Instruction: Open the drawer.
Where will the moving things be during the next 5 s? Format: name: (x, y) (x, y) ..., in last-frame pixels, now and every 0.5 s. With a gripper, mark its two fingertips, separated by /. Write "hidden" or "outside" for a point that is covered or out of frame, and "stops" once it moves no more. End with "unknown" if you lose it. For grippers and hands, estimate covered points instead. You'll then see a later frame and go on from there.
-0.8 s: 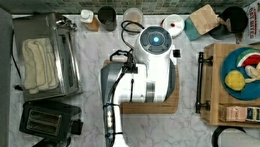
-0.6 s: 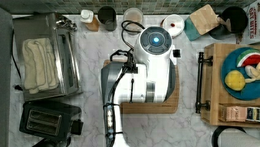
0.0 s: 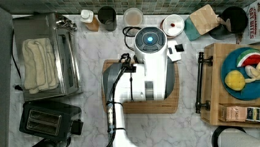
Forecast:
gripper: (161, 73)/(143, 63) (178, 64)/(158, 60) (196, 69)/(177, 66) (208, 79)/(190, 75) (205, 78)/(187, 76) (203, 76)/(185, 75) (207, 75)/(190, 74) (204, 77)/(186, 74) (202, 78)/(185, 76) (202, 78)/(186, 75) (201, 77)/(186, 70)

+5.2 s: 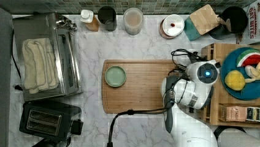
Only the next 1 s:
wooden drawer with black handle: (219, 83) (192, 83) (184, 83)
gripper: (196, 75)/(181, 69) (162, 72)/(146, 69) (155, 74)/(139, 72)

